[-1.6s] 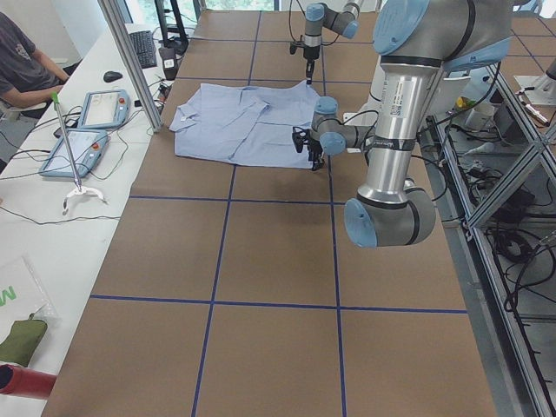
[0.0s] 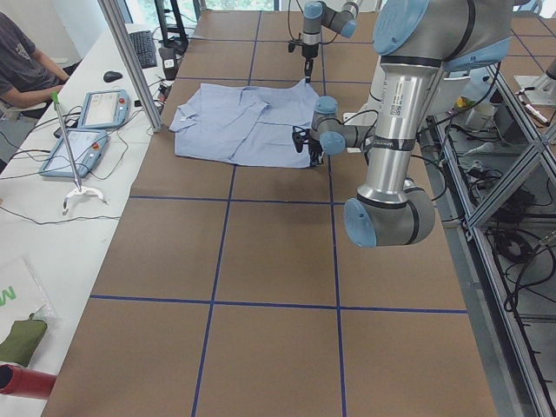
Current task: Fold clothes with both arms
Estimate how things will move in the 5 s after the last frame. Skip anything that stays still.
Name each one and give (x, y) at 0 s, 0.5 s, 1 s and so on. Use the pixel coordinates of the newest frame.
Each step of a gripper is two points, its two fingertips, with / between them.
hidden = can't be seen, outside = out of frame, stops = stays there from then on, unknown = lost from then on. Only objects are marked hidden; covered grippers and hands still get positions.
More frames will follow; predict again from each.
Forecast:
light blue shirt: (247, 126) (249, 123) (251, 121) (256, 121) (264, 122) (269, 123) (266, 125) (263, 127) (259, 129) (250, 129) (241, 129)
robot's left gripper: (313, 167)/(312, 165) (312, 162)/(312, 162) (317, 146)/(317, 146) (333, 141)/(332, 140) (346, 140)/(346, 140) (347, 142)/(347, 142) (339, 143)/(339, 143) (335, 141)/(335, 141) (316, 129)/(315, 129) (277, 126)/(277, 126) (237, 134)/(237, 133)
robot's right gripper: (308, 83)/(308, 83) (308, 80)/(308, 80) (313, 77)/(313, 77) (323, 70)/(323, 70) (329, 63)/(329, 63) (325, 61)/(325, 61) (317, 62)/(318, 62) (316, 63)/(316, 63) (299, 61)/(299, 61) (265, 60)/(265, 59) (234, 59)/(234, 59)

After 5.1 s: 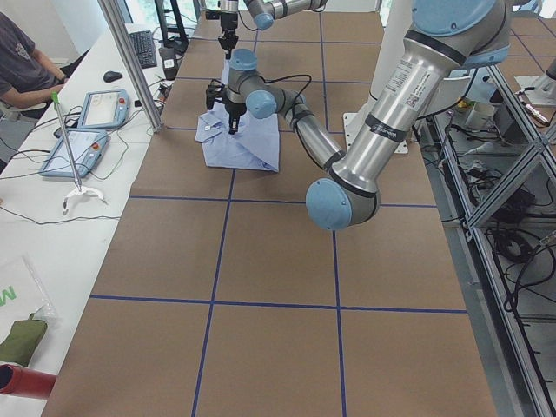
robot's left gripper: (232, 134)/(232, 133) (221, 132)/(221, 132) (214, 143)/(214, 143) (208, 149)/(208, 149) (207, 155)/(207, 154) (207, 153)/(207, 153) (204, 158)/(206, 147) (201, 159)/(204, 140) (202, 155)/(205, 136) stops
robot's right gripper: (229, 60)/(229, 60) (217, 67)/(217, 67) (215, 69)/(215, 69) (219, 72)/(219, 72) (224, 75)/(224, 75) (225, 76)/(225, 76) (222, 77)/(227, 75) (231, 79)/(240, 75) (251, 86)/(258, 81) (260, 90)/(266, 84) (263, 93)/(267, 89)

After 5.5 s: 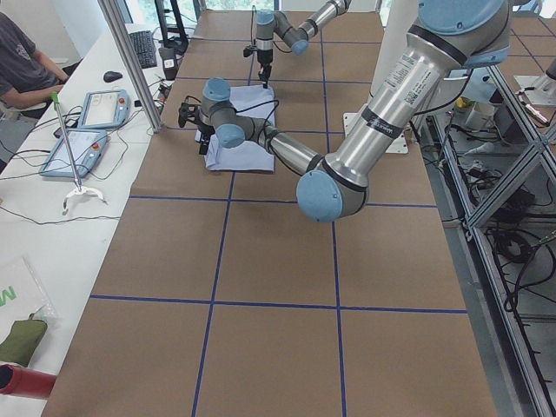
light blue shirt: (240, 129) (253, 119) (274, 110) (288, 104) (292, 103) (296, 103) stops
robot's left gripper: (202, 154)/(205, 135) (201, 153)/(204, 134) (201, 152)/(205, 133) (203, 154)/(207, 135) (210, 150)/(213, 131) (256, 140)/(255, 120) (287, 140)/(282, 123) (291, 146)/(285, 130) (291, 151)/(285, 136) (292, 151)/(287, 137) (295, 150)/(290, 137)
robot's right gripper: (266, 89)/(266, 89) (287, 75)/(287, 75) (316, 71)/(316, 71) (339, 64)/(339, 64) (334, 66)/(335, 64) (299, 62)/(302, 61) (283, 52)/(286, 53) (280, 50)/(283, 52) stops

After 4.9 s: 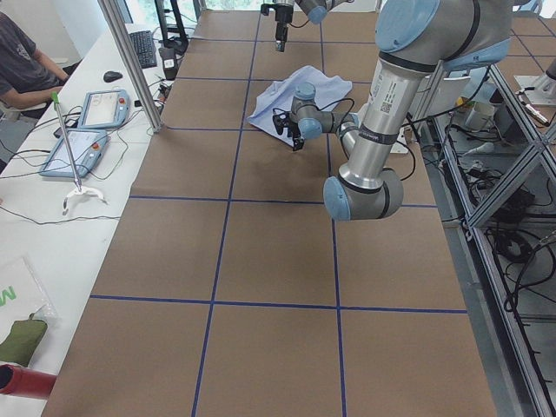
light blue shirt: (299, 102) (299, 102) (299, 102) (299, 102) (293, 108) (285, 114) (274, 117) (262, 120) stops
robot's left gripper: (295, 150)/(290, 137) (298, 150)/(293, 138) (298, 148)/(295, 140) (296, 142)/(296, 142) (285, 141)/(285, 141) (251, 144)/(251, 144) (224, 140)/(224, 140) (207, 135)/(207, 135) (203, 130)/(203, 130) (202, 132)/(204, 121) (216, 152)/(220, 133)
robot's right gripper: (279, 52)/(282, 53) (278, 52)/(282, 53) (278, 52)/(282, 53) (278, 52)/(281, 53) (277, 53)/(281, 53) (277, 53)/(280, 53) (276, 52)/(280, 53) (275, 53)/(279, 53) (274, 54)/(277, 54) (274, 61)/(277, 61) (275, 76)/(278, 71)

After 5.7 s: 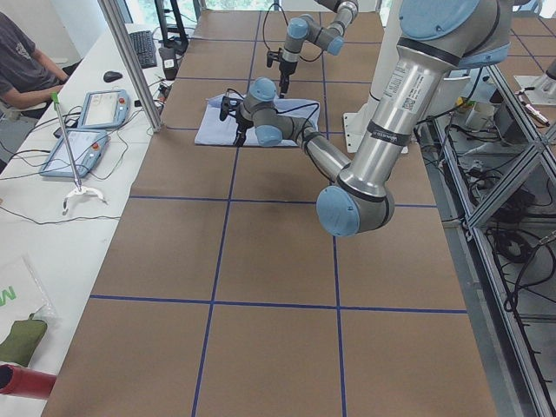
robot's left gripper: (235, 144)/(238, 124) (240, 143)/(243, 123) (244, 142)/(246, 122) (246, 136)/(249, 117) (246, 133)/(249, 113) (267, 133)/(267, 114) (291, 137)/(288, 119) (303, 144)/(298, 126) (312, 144)/(306, 128) (314, 145)/(309, 130) (317, 145)/(312, 132)
robot's right gripper: (282, 98)/(281, 88) (283, 106)/(281, 94) (282, 103)/(280, 90) (281, 92)/(277, 79) (280, 87)/(277, 75) (286, 82)/(283, 72) (289, 78)/(287, 70) stops

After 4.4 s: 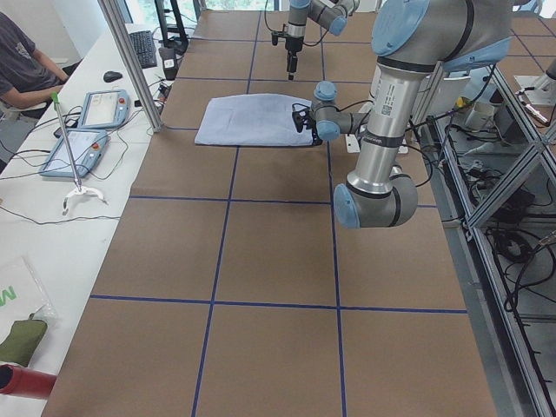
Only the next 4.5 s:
robot's left gripper: (314, 145)/(308, 130) (317, 145)/(311, 131) (319, 145)/(315, 134) (319, 145)/(315, 135) (318, 143)/(316, 137) (316, 138)/(316, 138) (316, 132)/(316, 132) stops
robot's right gripper: (291, 81)/(289, 73) (290, 81)/(289, 73) (290, 82)/(289, 74) (290, 82)/(289, 74) (290, 82)/(289, 74) (290, 82)/(289, 74) (298, 90)/(299, 82) (304, 102)/(310, 95) (302, 102)/(311, 96) (310, 106)/(319, 98)

